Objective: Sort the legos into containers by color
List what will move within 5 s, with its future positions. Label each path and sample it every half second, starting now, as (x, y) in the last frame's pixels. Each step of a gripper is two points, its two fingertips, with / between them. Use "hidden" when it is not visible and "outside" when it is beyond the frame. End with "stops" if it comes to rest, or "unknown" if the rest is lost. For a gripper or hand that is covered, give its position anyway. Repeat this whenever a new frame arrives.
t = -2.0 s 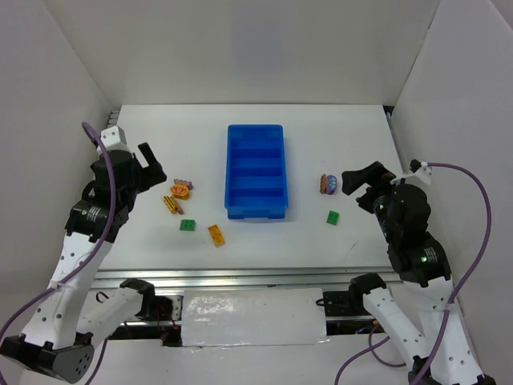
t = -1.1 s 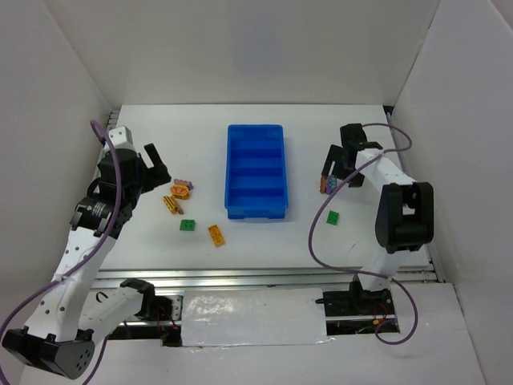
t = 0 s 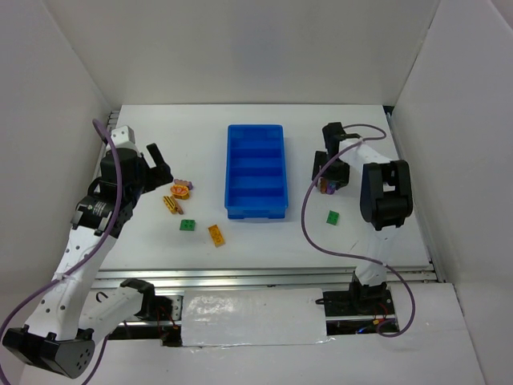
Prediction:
purple oval lego with flower print: (331, 184) (328, 183) (308, 183) hidden hidden hidden hidden (234, 192) (231, 197) (228, 202) (232, 197)
brown flat lego plate: (323, 184) (320, 184) (300, 184) (245, 181) (221, 185) (216, 187) hidden (226, 198) (223, 206) (220, 212) (223, 205)
robot's left gripper: (138, 176)/(167, 167) (141, 177)/(170, 168) (148, 176)/(176, 168) (200, 170)/(219, 167) (213, 173)/(227, 173) (219, 179)/(228, 178) (224, 179)/(229, 178) (227, 185)/(231, 186) (227, 193)/(227, 199) (225, 196)/(225, 203) (225, 185)/(228, 200)
robot's right gripper: (317, 186)/(336, 188) (316, 183)/(331, 184) (302, 186)/(318, 186) (246, 190)/(261, 182) (221, 192)/(237, 182) (218, 190)/(234, 180) (219, 190)/(235, 180) (246, 188)/(262, 173) (242, 210)/(244, 196) (226, 212)/(227, 207) (225, 206)/(227, 201)

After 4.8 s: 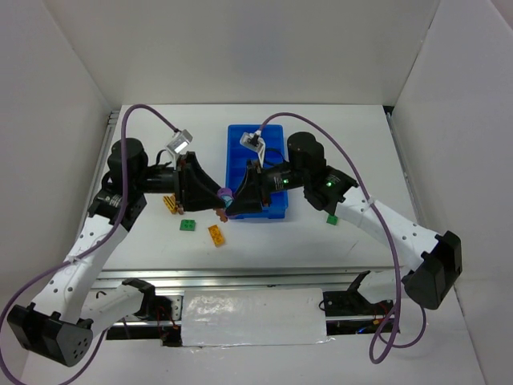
purple oval lego with flower print: (228, 201) (236, 191) (238, 185) (234, 185) (232, 186) (241, 180) (256, 173) (262, 176) (259, 188) (256, 199) (249, 204)
brown flat lego plate: (220, 212) (227, 197) (227, 189) (223, 188) (221, 190) (220, 194) (216, 187) (210, 180) (207, 181) (209, 184) (211, 186)
robot's left gripper: (226, 193)/(225, 204) (223, 182)/(227, 197) (226, 182)/(226, 198) (225, 184)/(225, 197) (226, 186)/(225, 193) (225, 188)/(225, 196) (220, 183)/(221, 192) (207, 174)/(214, 178) (207, 177)/(214, 181) (209, 179)/(215, 183) (212, 182)/(218, 187)
robot's right gripper: (226, 211)/(226, 206) (231, 200)/(233, 195) (235, 194)/(237, 187) (230, 195)/(231, 189) (228, 197)/(228, 191) (241, 186)/(242, 181) (257, 177)/(262, 173) (261, 197)/(269, 195) (259, 196)/(267, 193) (254, 198)/(269, 193) (250, 197)/(265, 190)

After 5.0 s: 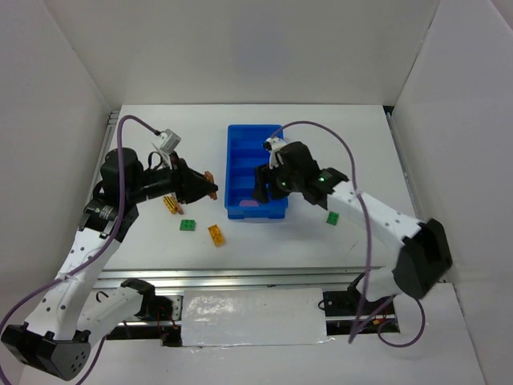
brown flat lego plate: (211, 185) (216, 196) (216, 197) (215, 196) (217, 195) (227, 183) hidden hidden hidden hidden (258, 184)
robot's left gripper: (212, 181)/(217, 186) (220, 191)/(221, 199) (221, 192)/(221, 200) (220, 193)/(220, 200) (219, 185)/(221, 202) (195, 160)/(214, 165) (167, 172)/(193, 171) (170, 178)/(196, 178) (173, 178)/(198, 179) (174, 177)/(198, 179) (166, 177)/(192, 175)
robot's right gripper: (252, 197)/(267, 190) (229, 214)/(232, 200) (216, 218)/(217, 202) (212, 210)/(213, 203) (212, 211)/(212, 203) (227, 197)/(231, 192) (251, 181)/(259, 177) (259, 180)/(267, 175) (258, 183)/(266, 179) (256, 184)/(267, 178) (249, 165)/(273, 155)

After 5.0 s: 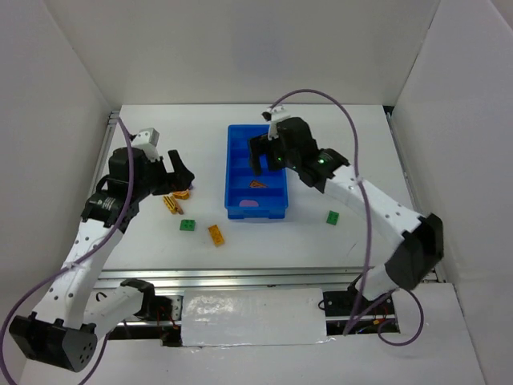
yellow rounded lego with orange print: (180, 192) (180, 192) (180, 192) (181, 191) (185, 191) (188, 191) (188, 190) hidden (232, 184) (240, 193) (244, 190)
purple flat lego plate: (184, 184) (184, 184) (184, 184) (185, 184) hidden hidden hidden hidden (235, 171) (239, 176) (247, 172)
robot's left gripper: (166, 178)/(192, 175) (166, 163)/(193, 158) (166, 182)/(191, 178) (170, 186)/(195, 183) (176, 192)/(200, 189) (178, 192)/(196, 190) (182, 186)/(200, 183) (210, 154)/(227, 166) (235, 178)/(242, 197) (238, 182)/(246, 203) (242, 179)/(251, 200)
robot's right gripper: (249, 163)/(274, 153) (256, 185)/(278, 173) (252, 197)/(270, 181) (250, 202)/(266, 185) (249, 204)/(265, 186) (250, 205)/(266, 187) (251, 197)/(270, 182) (269, 151)/(290, 150) (236, 167)/(258, 164) (235, 186)/(246, 184) (242, 181)/(253, 180)

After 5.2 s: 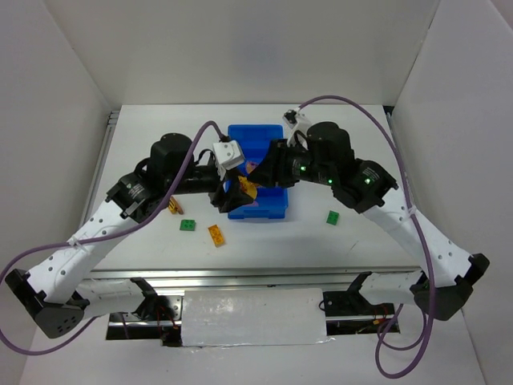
yellow rounded lego with orange print: (247, 188) (211, 171) (179, 168) (167, 184) (168, 187) (168, 187) (169, 187) (170, 187) (172, 189) (206, 199) (239, 171)
purple flat lego plate: (253, 168) (261, 186) (264, 196) (261, 192) (261, 189) (260, 189) (260, 189) hidden (273, 201) (273, 201) hidden
robot's left gripper: (244, 177)/(253, 199) (230, 177)/(242, 197) (161, 160)/(186, 163) (148, 183)/(173, 185) (156, 183)/(181, 186) (158, 183)/(182, 186) (158, 183)/(182, 186) (158, 183)/(183, 187) (160, 184)/(184, 188) (203, 190)/(218, 205) (238, 169)/(248, 171)
robot's right gripper: (249, 175)/(259, 174) (265, 174)/(275, 172) (261, 201)/(271, 199) (259, 197)/(269, 195) (259, 197)/(269, 195) (259, 196)/(269, 194) (258, 196)/(268, 193) (258, 198)/(267, 196) (254, 200)/(271, 195) (247, 187)/(261, 178) (246, 207)/(254, 188)

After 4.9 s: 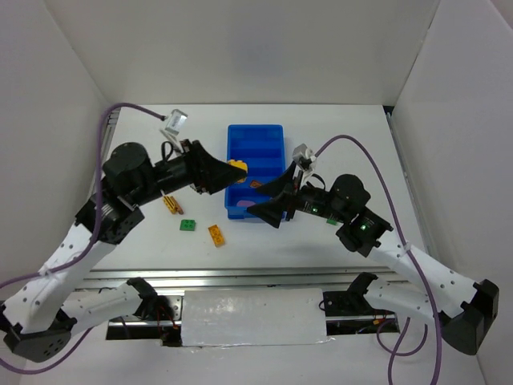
yellow rounded lego with orange print: (237, 170) (248, 179) (249, 184) (244, 187) (241, 189) (240, 176) hidden hidden hidden hidden hidden
robot's left gripper: (235, 168)/(245, 171) (249, 180)/(257, 172) (250, 187)/(259, 178) (249, 185)/(257, 177) (226, 172)/(243, 162) (172, 160)/(201, 150) (140, 189)/(172, 180) stops
robot's right gripper: (247, 207)/(255, 189) (244, 198)/(254, 174) (243, 196)/(249, 175) (240, 189)/(244, 172) (236, 197)/(239, 181) (235, 179)/(245, 173) (249, 173)/(261, 170) stops

